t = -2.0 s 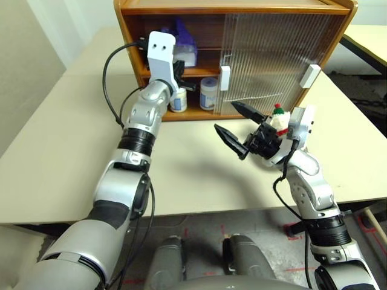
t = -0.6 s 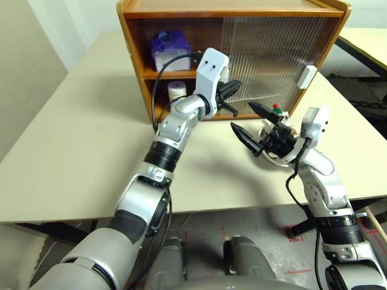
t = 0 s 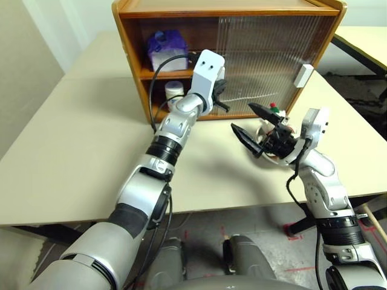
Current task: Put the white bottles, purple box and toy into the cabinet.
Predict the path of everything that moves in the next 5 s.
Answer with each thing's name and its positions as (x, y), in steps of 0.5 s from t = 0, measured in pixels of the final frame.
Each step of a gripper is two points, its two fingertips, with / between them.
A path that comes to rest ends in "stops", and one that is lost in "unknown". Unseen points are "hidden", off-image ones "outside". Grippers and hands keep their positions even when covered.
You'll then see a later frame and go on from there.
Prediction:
purple and white box: (167, 51) (157, 53) (160, 53) (164, 53) (168, 52) (173, 52) (175, 51) stops
ribbed glass sliding door: (263, 65) (249, 65) (215, 66) (194, 67) (183, 67) (185, 67) (189, 66) stops
ribbed glass sliding door: (267, 65) (253, 64) (256, 65) (263, 65) (268, 66) (274, 67) (279, 67) stops
white plush toy: (277, 130) (265, 128) (266, 127) (271, 129) (275, 131) (282, 134) (286, 136) stops
steel bowl with handles: (278, 144) (267, 138) (268, 138) (273, 142) (277, 144) (283, 146) (287, 148) stops
left gripper: (222, 79)/(226, 81) (208, 76)/(212, 78) (183, 70)/(187, 72) (162, 72)/(167, 73) (150, 71)/(156, 72) (160, 74)/(180, 82) (167, 91)/(190, 108) (170, 100)/(189, 123) (174, 101)/(193, 126) stops
right gripper: (231, 123)/(248, 104) (230, 124)/(247, 104) (229, 124)/(246, 105) (227, 125)/(243, 105) (226, 125)/(242, 105) (257, 103)/(267, 92) (310, 74)/(314, 71) (330, 69)/(333, 68) (328, 75)/(331, 74) (321, 78)/(324, 77) (316, 80)/(319, 79)

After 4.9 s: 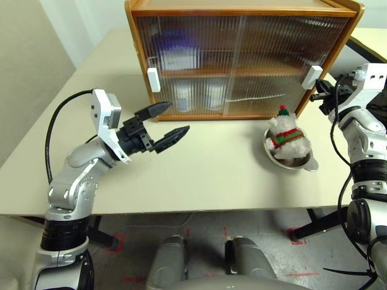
ribbed glass sliding door: (278, 67) (278, 67) (260, 67) (241, 66) (218, 66) (213, 65) (209, 64) stops
white plush toy: (288, 136) (288, 136) (287, 136) (287, 136) (287, 136) (291, 137) (293, 138) (294, 138) (294, 138) (294, 139) (299, 72)
left gripper: (171, 103)/(190, 126) (172, 103)/(189, 126) (170, 105)/(188, 128) (169, 106)/(187, 129) (168, 108)/(186, 130) (169, 109)/(187, 132) (171, 111)/(189, 135) (171, 111)/(188, 135) (171, 111)/(188, 134) (171, 108)/(188, 132) (172, 108)/(189, 131)
right gripper: (316, 80)/(319, 79) (316, 81)/(319, 80) (299, 81)/(302, 79) (281, 80)/(284, 79) (258, 78)/(261, 77) (269, 80)/(274, 77) (286, 90)/(297, 79) (285, 113)/(300, 104) (286, 128)/(302, 121) (291, 126)/(298, 124) (302, 60)/(308, 59)

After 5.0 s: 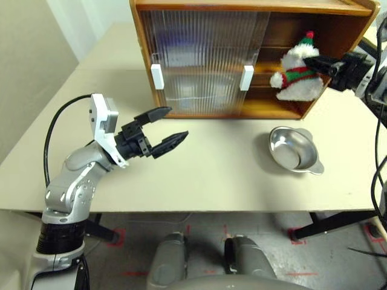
white plush toy: (299, 72) (297, 63) (295, 53) (293, 46) (293, 48) stops
steel bowl with handles: (294, 150) (294, 150) (294, 150) (294, 150) (295, 150) (296, 151) (296, 151) (296, 151) (290, 149) (286, 142) (281, 124)
right gripper: (302, 60)/(308, 59) (297, 49)/(310, 47) (292, 39)/(311, 36) (288, 30)/(314, 26) (305, 68)/(324, 66) (322, 107)/(334, 106) (332, 147)/(338, 150) (315, 159)/(319, 172) (308, 160)/(309, 166) (306, 152)/(307, 157) (299, 136)/(300, 140)

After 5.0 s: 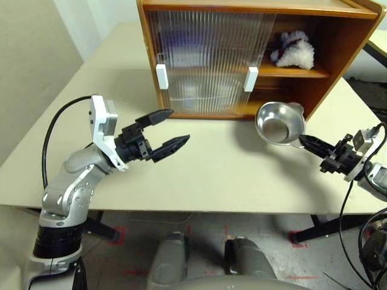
purple and white box: (187, 49) (186, 46) (186, 46) (186, 46) (186, 46) (189, 45) (183, 46) (192, 44) stops
ribbed glass sliding door: (215, 64) (215, 63) (215, 62) (215, 62) (215, 62) (218, 62) (212, 62) (220, 62) (221, 62) (233, 62) (257, 62)
white plush toy: (294, 51) (294, 50) (296, 48) (296, 47) (297, 47) (300, 48) (293, 47) (301, 48) stops
steel bowl with handles: (281, 124) (278, 100) (276, 92) (274, 90) (270, 88) (273, 89) (267, 88) (274, 89) stops
left gripper: (174, 111)/(190, 135) (174, 110)/(190, 135) (172, 114)/(189, 138) (171, 112)/(189, 137) (171, 111)/(189, 135) (172, 111)/(189, 136) (171, 112)/(188, 137) (167, 111)/(184, 135) stops
right gripper: (299, 136)/(300, 140) (290, 112)/(291, 115) (284, 102)/(287, 104) (279, 97)/(283, 98) (275, 95)/(279, 95) (273, 98)/(279, 97) (276, 119)/(281, 120) (226, 114)/(229, 114) (233, 87)/(236, 87) (252, 83)/(255, 83) (276, 83)/(279, 83)

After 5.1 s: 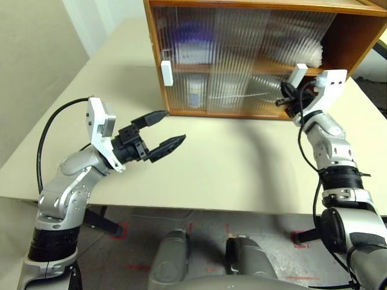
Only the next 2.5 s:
ribbed glass sliding door: (262, 62) (294, 64) (299, 64) stops
left gripper: (168, 112)/(186, 135) (168, 112)/(187, 135) (167, 112)/(186, 136) (149, 119)/(170, 136) (98, 125)/(126, 129) (89, 119)/(119, 121)
right gripper: (281, 83)/(284, 83) (312, 85)/(315, 85) (309, 89)/(314, 88) (287, 110)/(301, 105) (325, 130)/(345, 131) (342, 123)/(363, 126)

